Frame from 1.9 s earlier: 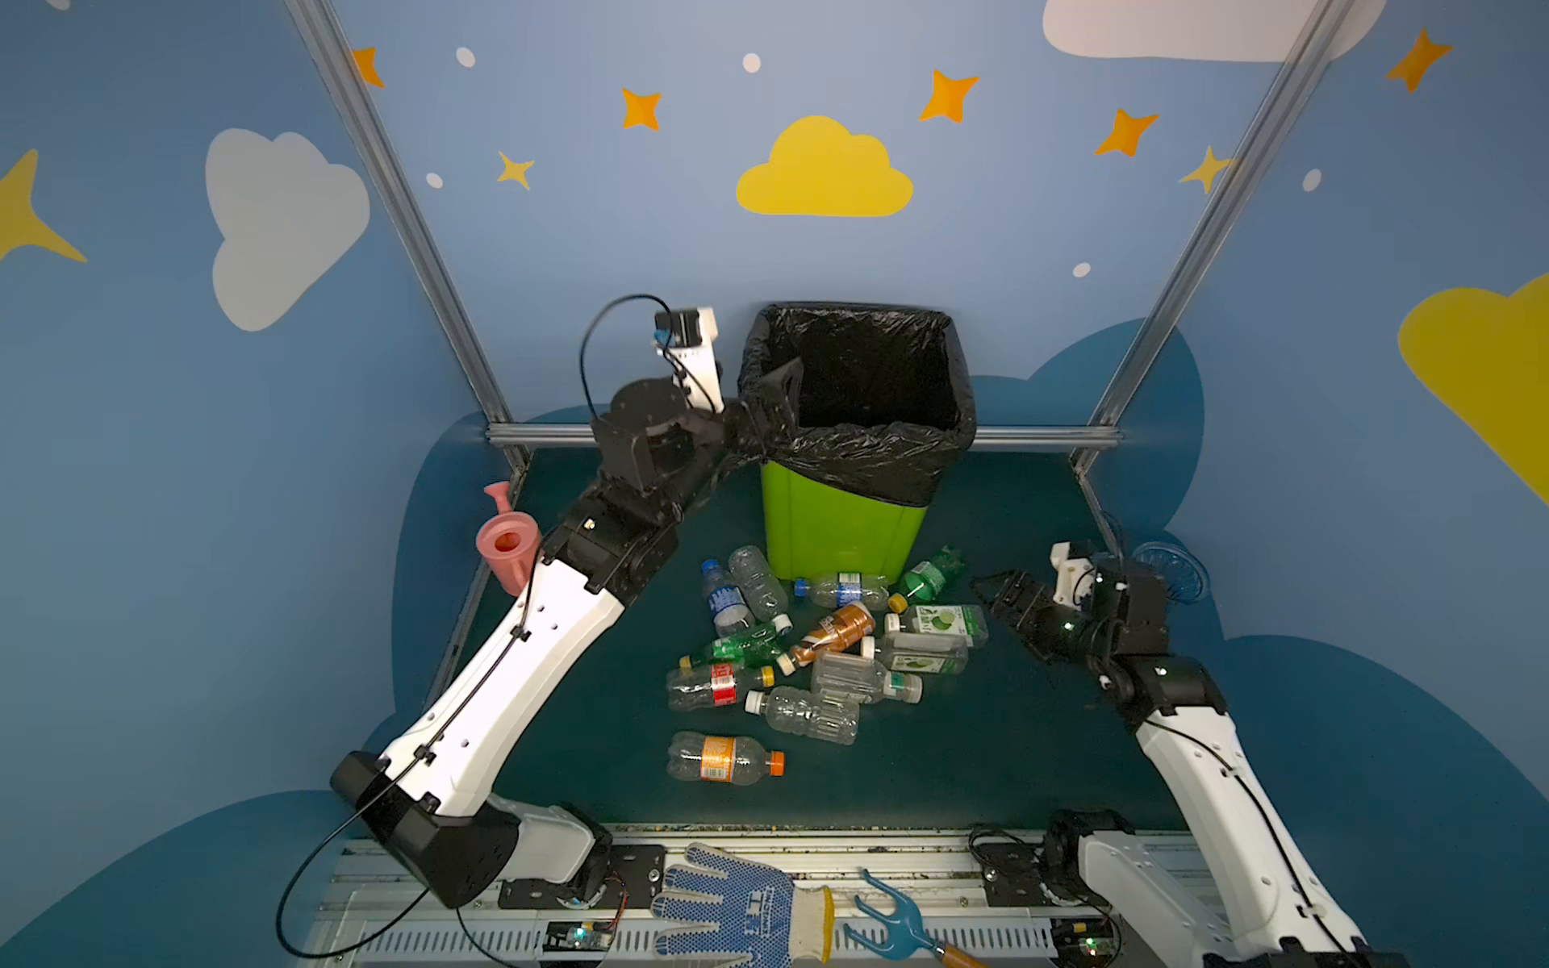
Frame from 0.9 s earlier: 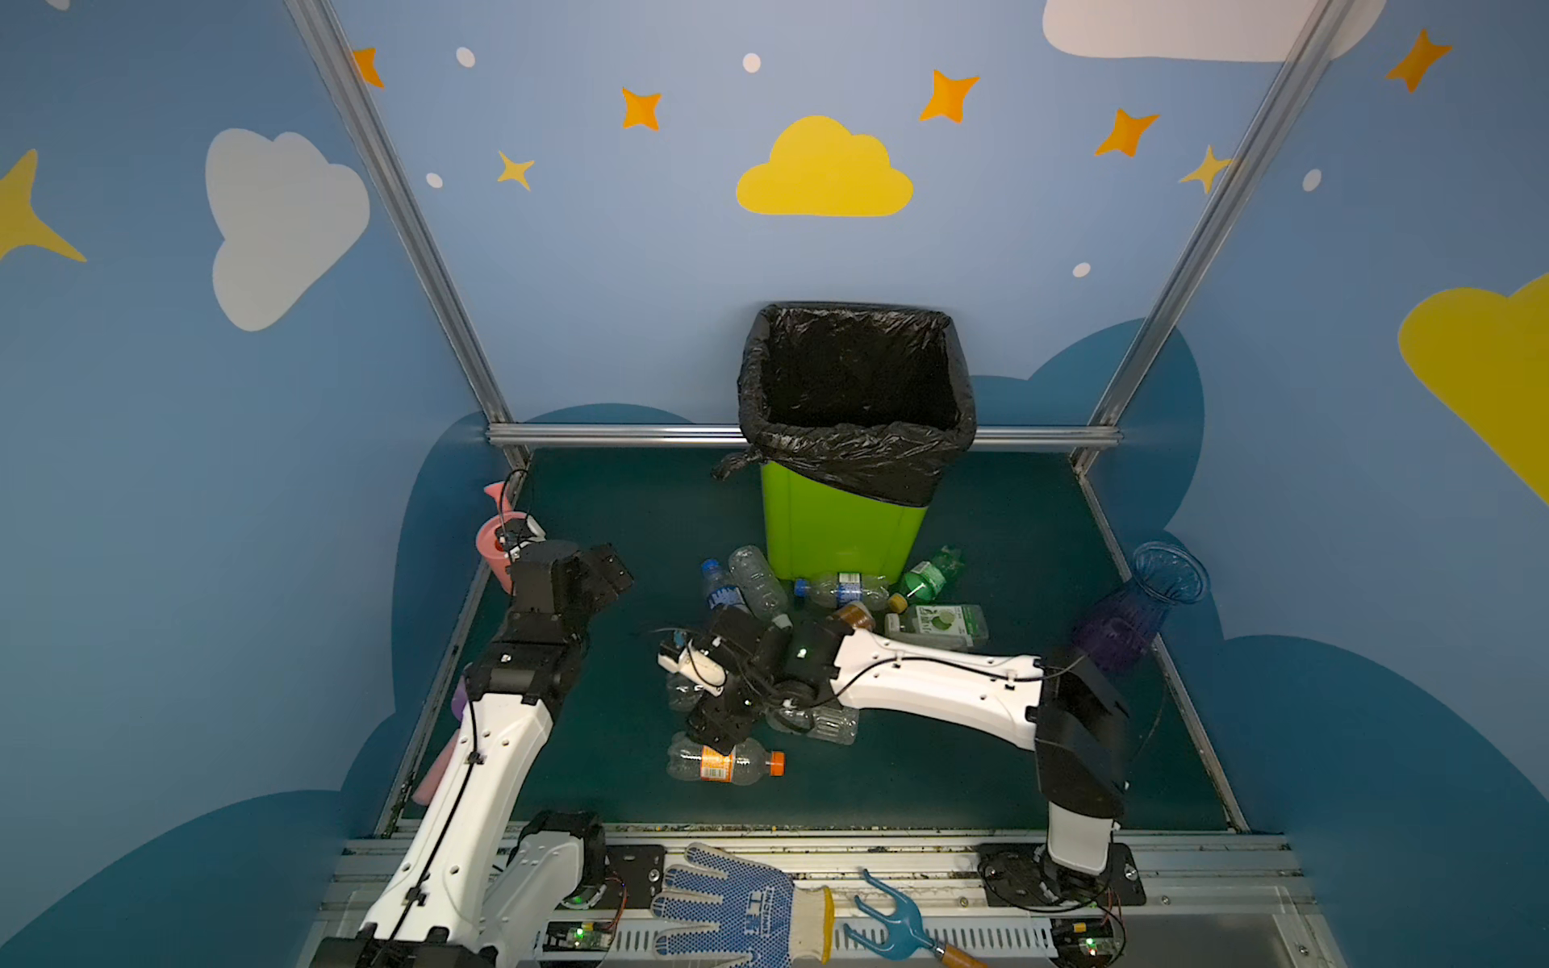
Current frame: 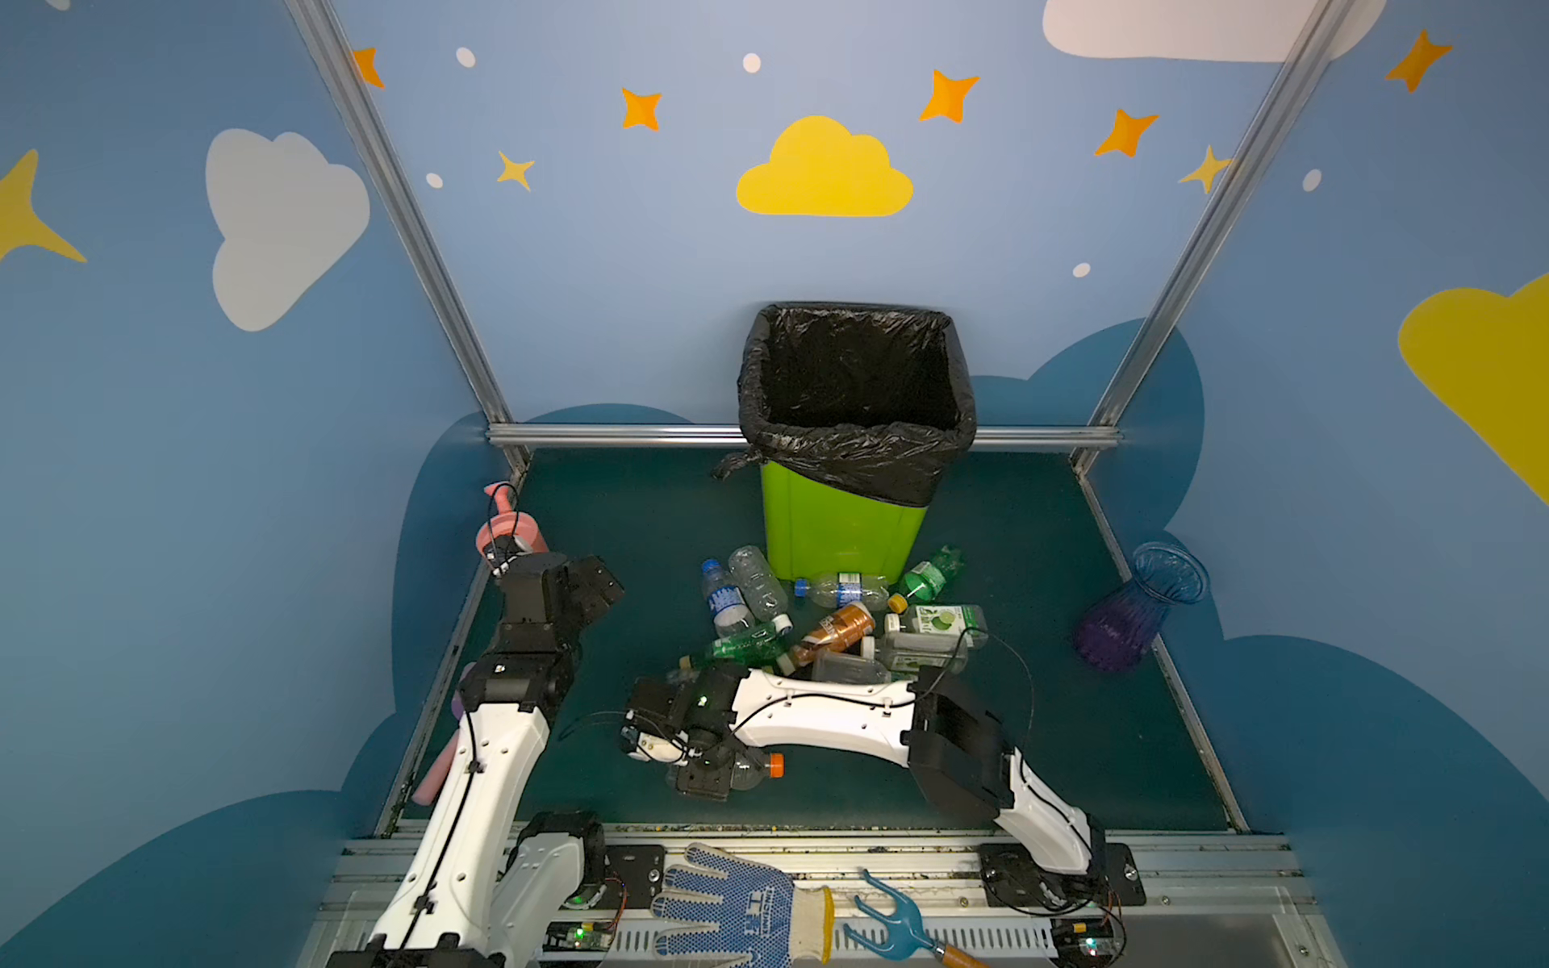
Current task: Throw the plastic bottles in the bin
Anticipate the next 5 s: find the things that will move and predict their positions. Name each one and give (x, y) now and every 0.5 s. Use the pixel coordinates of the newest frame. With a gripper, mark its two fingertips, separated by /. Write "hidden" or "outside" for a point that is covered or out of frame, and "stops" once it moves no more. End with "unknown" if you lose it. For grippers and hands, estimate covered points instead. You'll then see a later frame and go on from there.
orange-label bottle with orange cap: (726, 762) (721, 711) (922, 295) hidden hidden hidden hidden hidden hidden hidden hidden
clear ribbed bottle with white cap: (806, 714) (806, 714) (806, 714) (806, 714) (806, 714) (806, 715) (811, 708) (818, 693) (805, 534) (834, 299) hidden
robot's left gripper: (544, 598)/(601, 564) (543, 598)/(600, 564) (586, 597)/(645, 576) (665, 581)/(728, 599) (767, 626)/(802, 685) (825, 686)/(830, 749) (823, 704)/(822, 757) (828, 716)/(828, 746) (824, 502)/(844, 535) (789, 219)/(837, 249) (811, 299)/(879, 336)
robot's right gripper: (702, 793)/(709, 751) (693, 718)/(700, 687) (880, 306)/(922, 274) (858, 339)/(915, 318) (1021, 283)/(1108, 260) (1035, 493)/(1093, 510) (1048, 540)/(1094, 570) (1046, 540)/(1090, 571) (1041, 538)/(1082, 569) (1040, 536)/(1079, 567) (1033, 553)/(1070, 584)

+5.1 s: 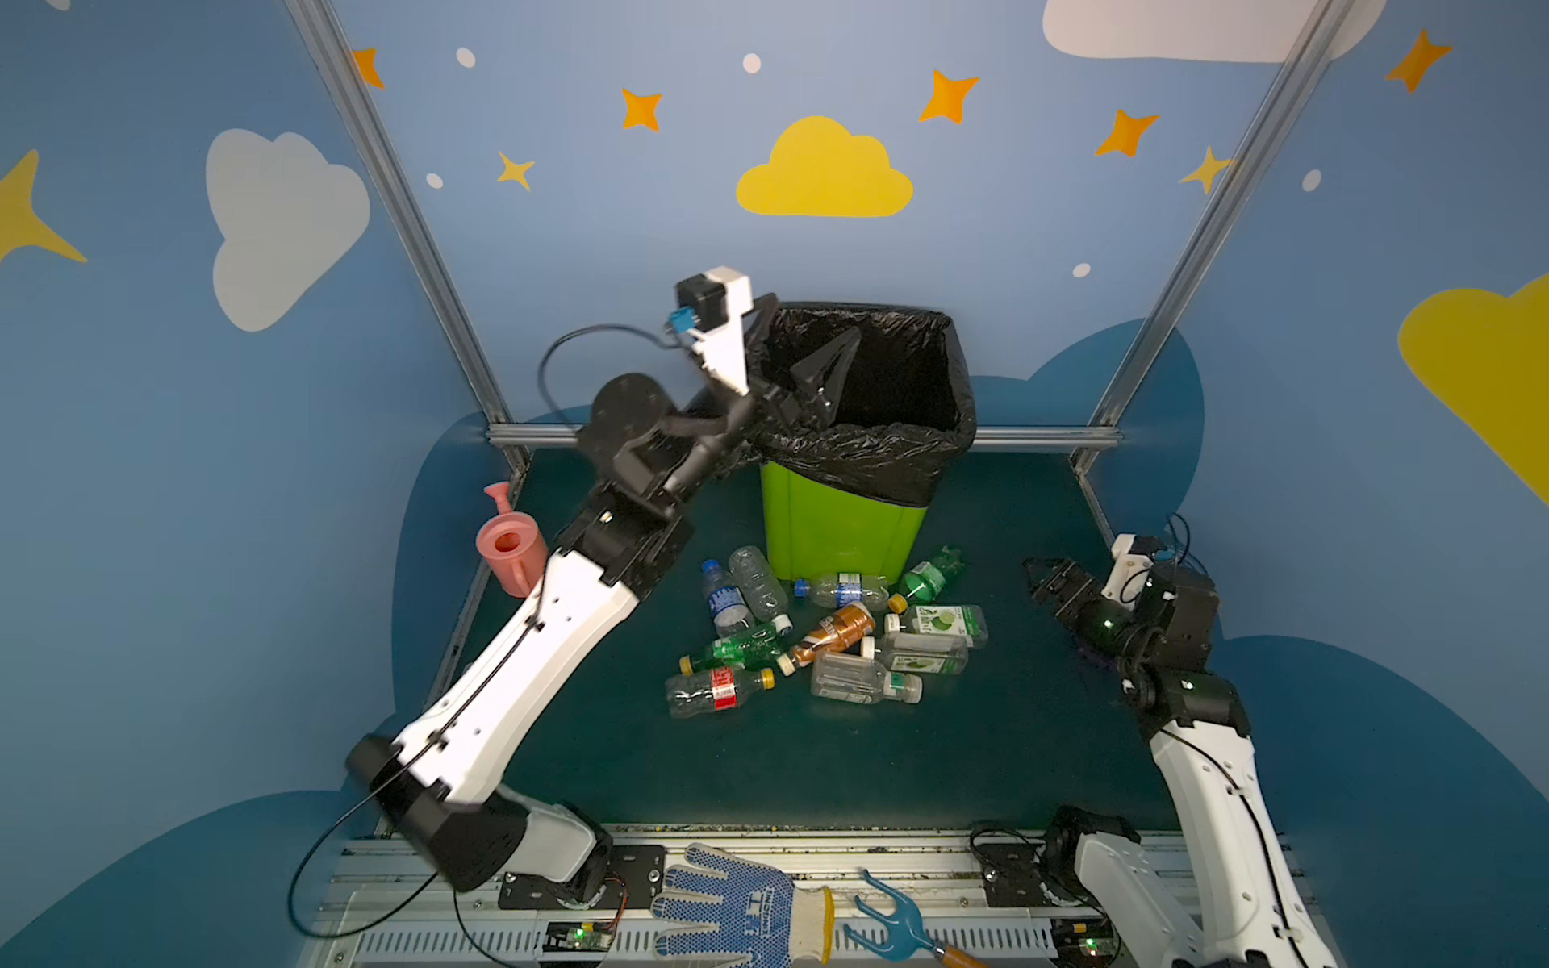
clear square bottle with green neck band: (864, 682) (864, 682) (864, 682) (864, 682) (867, 693) (870, 705) (855, 671) (865, 471) (980, 235) (837, 411) (835, 414)
robot's left gripper: (768, 294)/(844, 334) (668, 511)/(735, 523) (584, 596)/(645, 571) (576, 606)/(632, 576) (576, 609)/(632, 578) (575, 615)/(631, 585) (574, 620)/(630, 590) (579, 624)/(636, 596) (596, 623)/(652, 598) (600, 619)/(658, 599) (607, 617)/(667, 601)
robot's right gripper: (1025, 562)/(1060, 594) (953, 589)/(988, 614) (852, 628)/(896, 609) (824, 688)/(850, 648) (824, 707)/(837, 674) (826, 718)/(838, 683) (818, 700)/(828, 671) (808, 478)/(834, 445) (938, 222)/(986, 201) (893, 292)/(962, 276) (1015, 403)/(1079, 422)

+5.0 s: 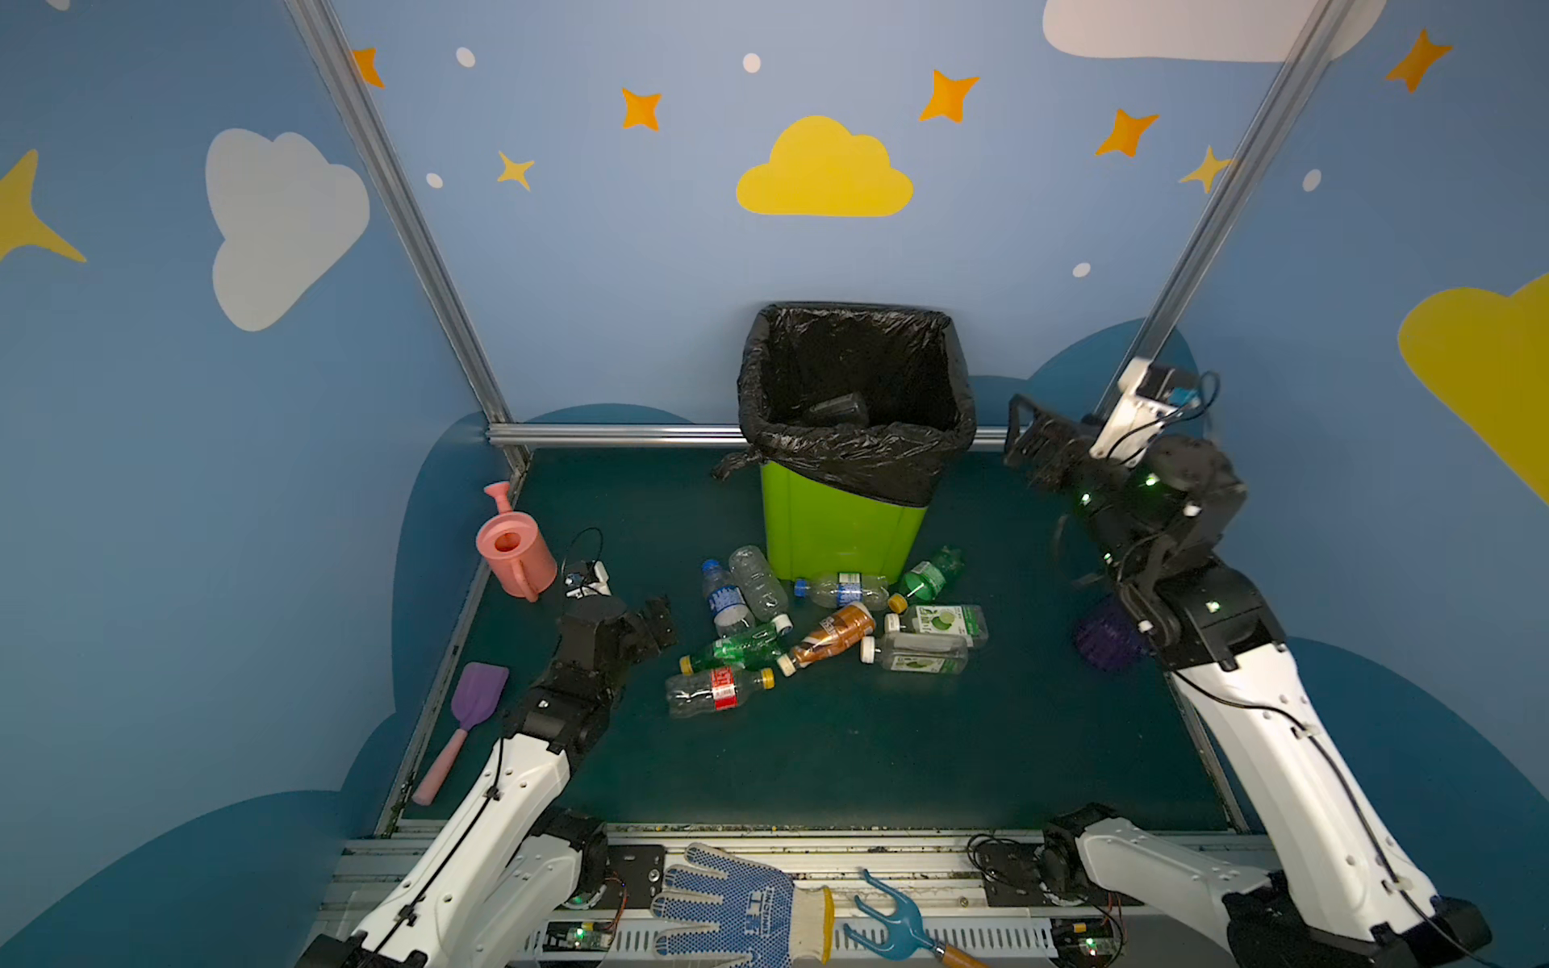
clear flat bottle with white cap: (915, 653) (915, 653) (915, 653) (915, 653) (915, 653) (918, 669) (921, 672) (936, 639) (945, 476) (892, 370) (816, 401)
robot's left gripper: (607, 617)/(667, 601) (615, 622)/(675, 609) (616, 621)/(677, 609) (618, 621)/(679, 611) (618, 621)/(680, 612) (618, 621)/(680, 612) (618, 621)/(680, 613) (619, 622)/(681, 614) (630, 618)/(690, 612) (650, 613)/(711, 614) (673, 609)/(732, 628)
robot's right gripper: (1015, 403)/(1079, 422) (980, 596)/(1018, 640) (934, 626)/(966, 672) (924, 630)/(955, 675) (924, 634)/(948, 669) (924, 646)/(951, 680) (929, 650)/(943, 670) (943, 632)/(955, 648) (1083, 342)/(1107, 350) (922, 298)/(952, 310) (1004, 301)/(1053, 310)

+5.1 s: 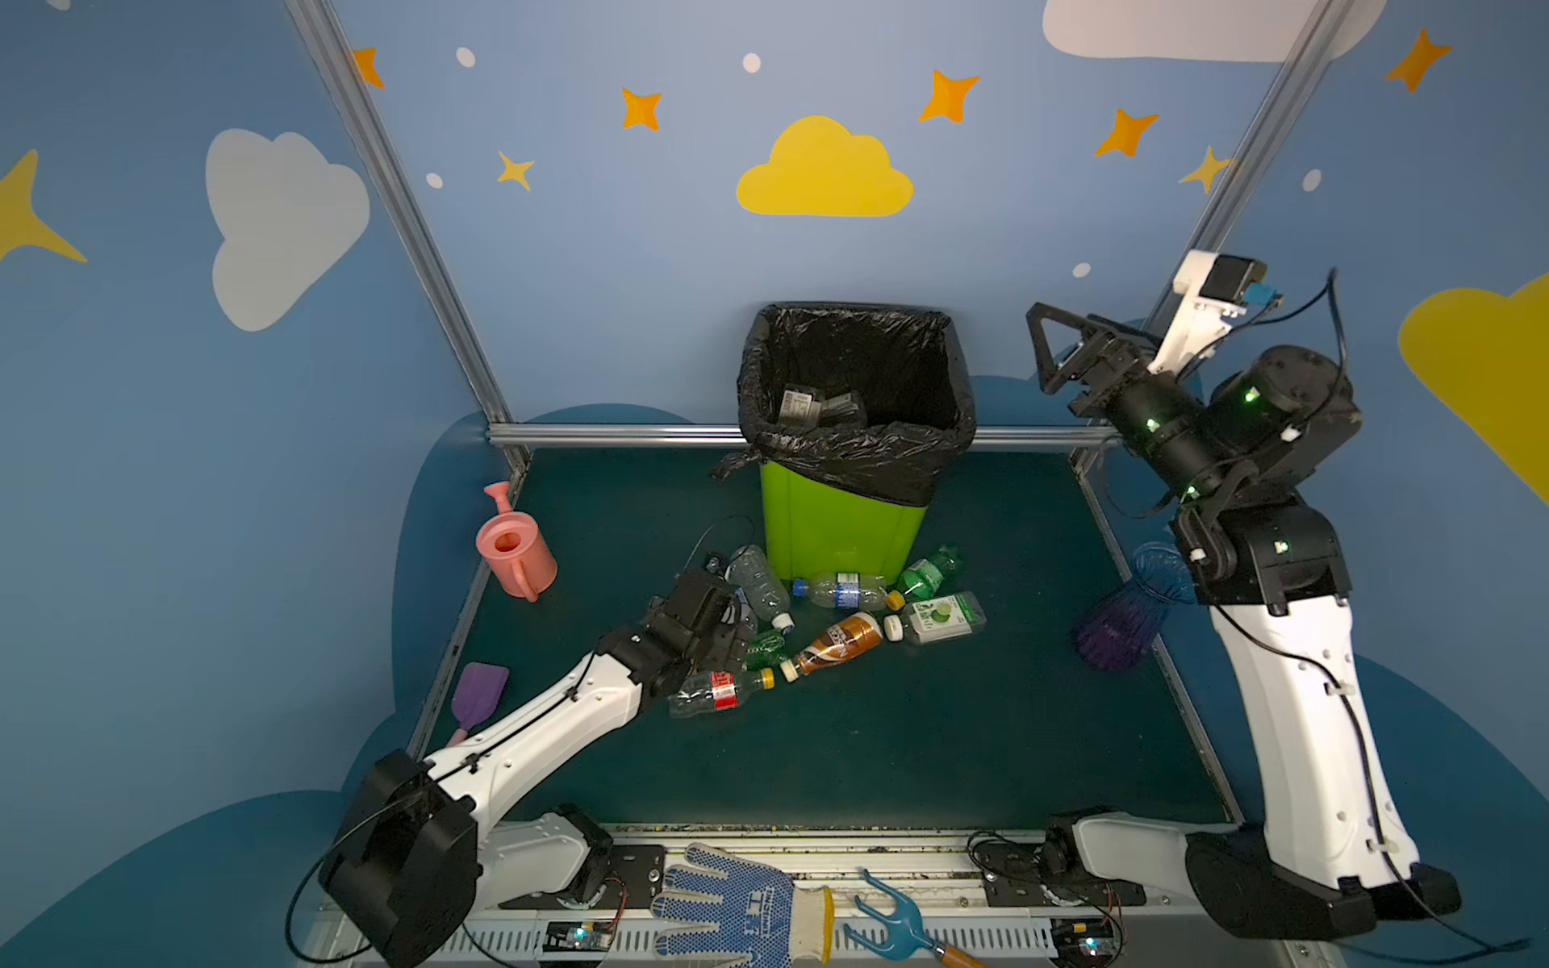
brown tea bottle: (835, 644) (835, 644) (835, 644) (846, 629) (863, 603) (849, 459) (833, 296) (891, 419) hidden hidden hidden
robot's left gripper: (684, 610)/(740, 635) (771, 616)/(812, 661) (827, 616)/(859, 663) (830, 622)/(853, 661) (841, 632)/(857, 657) (859, 440)/(888, 472) (828, 233)/(881, 262) (828, 251)/(904, 291) (742, 433)/(809, 465) (663, 532)/(730, 542) (653, 544)/(718, 550)
robot's right gripper: (1027, 314)/(1075, 326) (1024, 523)/(1059, 559) (1029, 594)/(1059, 637) (1029, 600)/(1056, 644) (1028, 599)/(1054, 644) (1026, 596)/(1050, 641) (1030, 588)/(1052, 632) (1031, 591)/(1053, 636) (975, 605)/(1001, 651) (942, 591)/(975, 633) (934, 594)/(970, 635)

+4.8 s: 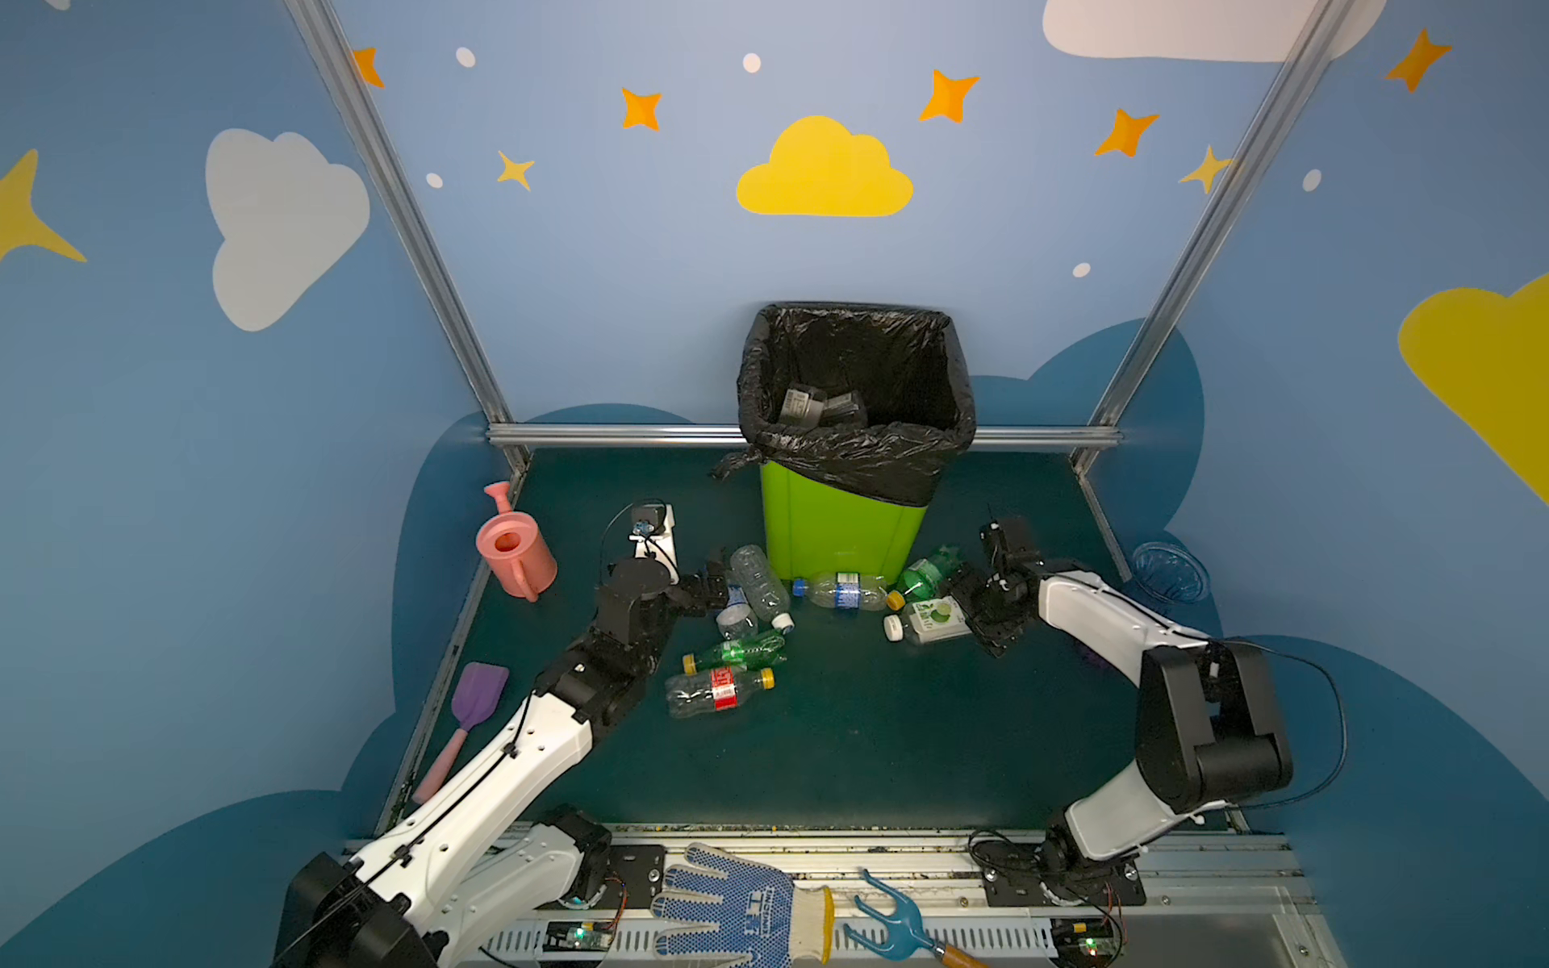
square bottle with lime label: (937, 617) (937, 620) (939, 630) (939, 632) (939, 632) (941, 635) (959, 547) (1116, 318) hidden hidden hidden
robot's left gripper: (655, 543)/(721, 549) (651, 546)/(716, 551) (650, 548)/(715, 551) (653, 557)/(716, 560) (654, 558)/(718, 561) (654, 563)/(717, 566) (649, 566)/(712, 567) (647, 586)/(708, 583) (636, 591)/(697, 575) (620, 646)/(663, 600) (661, 728)/(687, 669)
robot's right gripper: (939, 596)/(975, 638) (932, 600)/(968, 635) (938, 613)/(971, 633) (939, 606)/(980, 635) (928, 602)/(969, 637) (933, 612)/(963, 632) (944, 559)/(975, 577) (1167, 278)/(1195, 304) (909, 324)/(949, 347) (1078, 356)/(1120, 379) (1038, 521)/(1070, 561)

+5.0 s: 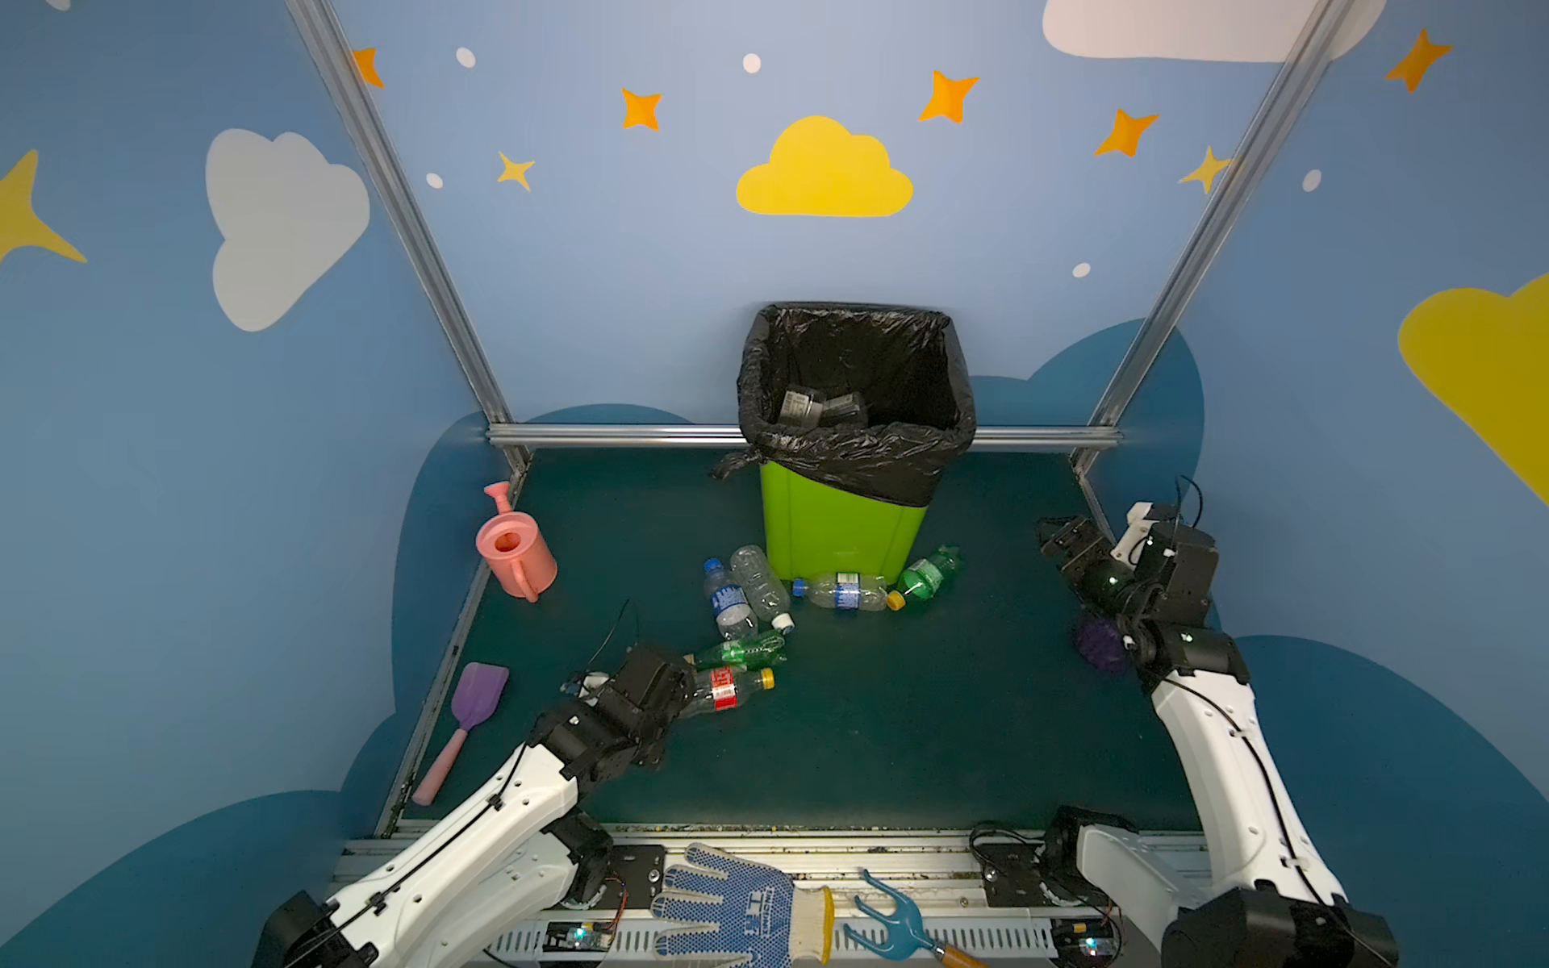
red-label bottle with yellow cap: (716, 690) (716, 690) (722, 693) (721, 699) (674, 595) (666, 354) (830, 408) (854, 421) stops
robot's left gripper: (661, 728)/(687, 669) (689, 726)/(708, 675) (698, 721)/(714, 674) (699, 713)/(710, 679) (656, 614)/(669, 583) (597, 332)/(618, 302) (800, 333)/(855, 315) (679, 333)/(749, 328) (616, 530)/(676, 512) (615, 583)/(673, 563) (614, 587)/(671, 565)
robot's right gripper: (1038, 521)/(1070, 561) (1041, 555)/(1068, 598) (1045, 560)/(1070, 604) (1046, 561)/(1070, 606) (1043, 558)/(1067, 604) (1058, 558)/(1081, 605) (1060, 561)/(1080, 609) (997, 560)/(1022, 603) (935, 555)/(963, 594) (919, 560)/(950, 594) (925, 572)/(946, 591)

